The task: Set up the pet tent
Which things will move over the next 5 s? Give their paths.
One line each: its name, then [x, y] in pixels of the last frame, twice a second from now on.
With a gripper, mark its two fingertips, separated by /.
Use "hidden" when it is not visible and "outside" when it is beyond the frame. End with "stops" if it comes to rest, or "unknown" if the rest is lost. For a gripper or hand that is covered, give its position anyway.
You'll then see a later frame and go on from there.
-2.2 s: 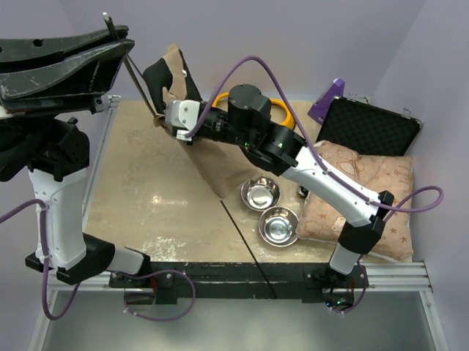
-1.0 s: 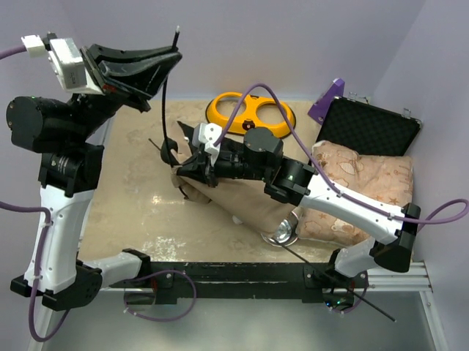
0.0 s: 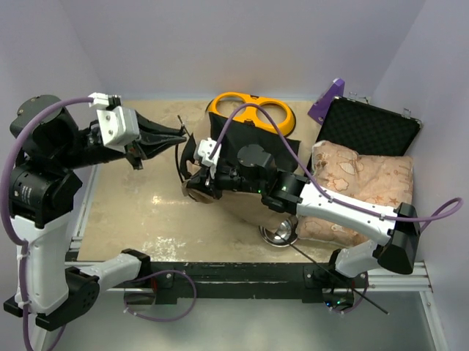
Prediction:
tan and black fabric pet tent: [240, 170] [248, 164] [248, 165] [248, 165] [248, 165] [248, 167] [249, 166] [251, 165] [256, 161] stops
black flexible tent pole: [249, 214] [249, 208] [249, 208] [249, 208] [249, 208] [249, 208] [250, 208] [253, 207] [260, 205] stops
robot's left gripper: [186, 133]/[186, 133] [183, 151]/[183, 151] [183, 152]/[183, 152] [184, 150]/[184, 151] [187, 149]/[187, 149] [188, 149]/[188, 149] [190, 154]/[190, 155] [196, 157]/[197, 157] [191, 158]/[191, 158] [193, 162]/[193, 162] [190, 169]/[190, 170]
robot's right gripper: [185, 183]/[185, 182] [188, 171]/[196, 145] [195, 166]/[200, 147] [200, 165]/[201, 163] [200, 168]/[202, 154] [202, 175]/[204, 169] [202, 158]/[202, 158] [201, 154]/[201, 154] [202, 157]/[202, 157] [202, 159]/[202, 159] [206, 161]/[208, 148]

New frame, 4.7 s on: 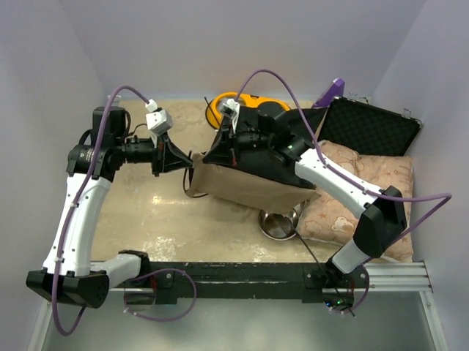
tan and black fabric pet tent: [258, 159] [257, 159] [257, 158] [256, 157] [256, 156] [257, 152] stops
robot's left gripper: [192, 162]/[192, 163] [190, 171]/[190, 171] [190, 172]/[190, 172] [189, 172]/[189, 172] [190, 171]/[190, 172] [184, 166]/[184, 167] [180, 162]/[180, 162] [180, 161]/[180, 161] [182, 163]/[182, 163] stops
robot's right gripper: [204, 159]/[204, 159] [205, 164]/[209, 140] [199, 166]/[194, 139] [193, 170]/[193, 169] [190, 171]/[190, 171] [187, 164]/[187, 164] [187, 155]/[187, 155] [186, 151]/[186, 151] [183, 157]/[183, 157] stops

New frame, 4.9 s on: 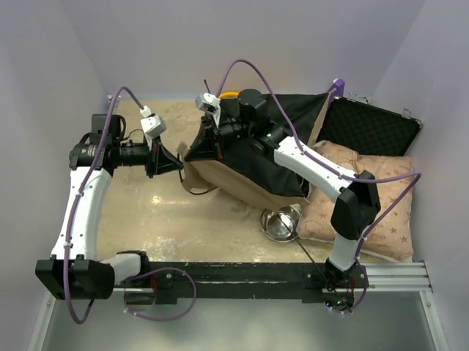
tan and black fabric pet tent: [259, 150] [260, 150] [260, 150] [261, 150] [262, 150] [264, 149] [263, 150] [248, 150] [237, 150] [234, 151] [225, 140]
black flexible tent pole: [256, 203] [258, 203] [258, 203] [259, 203] [260, 204] [263, 204] [260, 202] [235, 193] [237, 199] [233, 196] [211, 181]
steel pet bowl: [289, 203] [289, 203] [289, 203] [289, 203] [289, 203] [289, 203] [289, 198] [290, 171] [287, 173] [287, 175] [283, 180]
robot's left gripper: [182, 165]/[183, 166] [183, 168]/[184, 168] [183, 168]/[183, 168] [183, 169]/[183, 169] [185, 169]/[185, 170] [190, 173]/[190, 173] [190, 171]/[190, 171] [157, 120]/[174, 138] [167, 140]/[181, 158] [172, 144]/[189, 158] [153, 134]/[161, 135]
robot's right gripper: [183, 158]/[183, 158] [184, 161]/[184, 161] [184, 161]/[184, 160] [184, 165]/[184, 165] [187, 165]/[187, 165] [189, 168]/[189, 168] [191, 170]/[191, 170] [187, 125]/[187, 125] [193, 88]/[193, 88] [188, 94]/[188, 94] [194, 111]/[205, 84]

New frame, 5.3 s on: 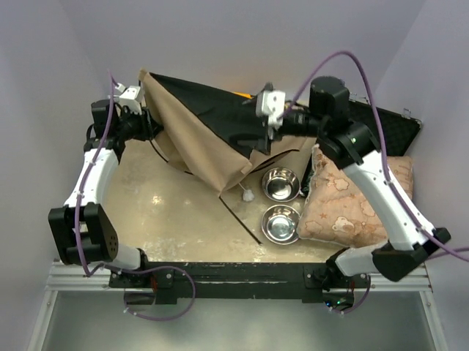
tan and black fabric pet tent: [216, 130] [214, 125] [213, 121] [219, 119] [227, 118] [231, 114] [223, 126] [232, 141] [236, 150] [224, 142] [213, 121]
black flexible tent pole: [194, 170] [185, 157] [178, 150] [199, 136] [226, 118] [228, 106] [188, 118] [159, 130] [154, 126] [152, 113] [135, 103]
robot's left gripper: [155, 126]/[162, 127] [156, 116]/[163, 118] [157, 113]/[163, 115] [153, 108]/[169, 114] [128, 93]/[149, 105] [142, 97]/[159, 110] [177, 124]/[191, 149] [172, 117]/[189, 134] [178, 130]/[192, 139] [118, 118]/[142, 130] [141, 125]/[153, 132]
robot's right gripper: [238, 140]/[243, 104] [262, 161]/[257, 131] [242, 163]/[233, 138] [225, 147]/[225, 147] [254, 108]/[254, 108] [260, 101]/[260, 100] [219, 117]/[219, 117] [215, 123]/[215, 123] [207, 135]/[207, 135] [200, 107]/[200, 107] [168, 91]/[168, 91]

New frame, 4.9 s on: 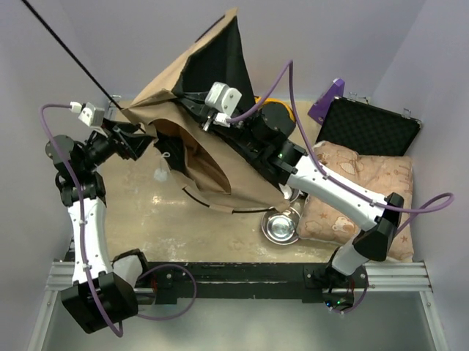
tan and black fabric pet tent: [213, 121] [216, 128] [227, 149] [230, 150] [229, 154] [230, 153] [233, 150] stops
black flexible tent pole: [136, 102] [132, 110] [141, 135] [140, 141] [134, 145] [133, 146] [136, 142] [141, 137] [145, 135] stops
robot's left gripper: [140, 125]/[154, 134] [168, 138]/[171, 140] [148, 157]/[163, 168] [143, 137]/[159, 160] [164, 108]/[176, 134] [164, 117]/[175, 142] [171, 124]/[179, 150] [183, 132]/[184, 135] [185, 137]/[185, 137] [186, 139]/[186, 139] [185, 141]/[185, 141]
robot's right gripper: [170, 93]/[170, 93] [167, 105]/[167, 104] [196, 135]/[196, 135] [197, 131]/[197, 131] [190, 139]/[190, 139] [193, 135]/[194, 135] [197, 132]/[197, 132] [195, 136]/[197, 131] [204, 153]/[208, 115] [197, 151]/[194, 124] [200, 141]/[198, 111]

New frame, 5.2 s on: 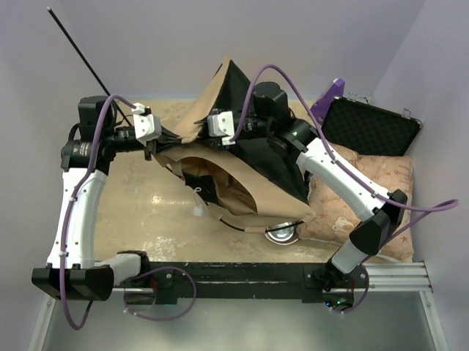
black flexible tent pole: [145, 139] [145, 124] [152, 117] [155, 121] [158, 129] [165, 138] [188, 150] [195, 152] [196, 155] stops
robot's left gripper: [185, 140]/[185, 140] [157, 102]/[174, 124] [66, 48]/[96, 53] [46, 21]/[70, 24] [57, 10]/[70, 13] [104, 40]/[105, 41] [148, 114]/[149, 115] [159, 136]/[159, 136] [162, 143]/[163, 143] [164, 144]/[164, 145] [169, 147]/[169, 147]
robot's right gripper: [197, 139]/[195, 123] [198, 122]/[198, 122] [200, 118]/[200, 118] [199, 120]/[199, 120] [199, 122]/[199, 121] [189, 130]/[189, 130] [182, 132]/[182, 132] [185, 138]/[185, 138] [183, 147]/[183, 146] [181, 151]/[181, 151] [179, 157]/[179, 157]

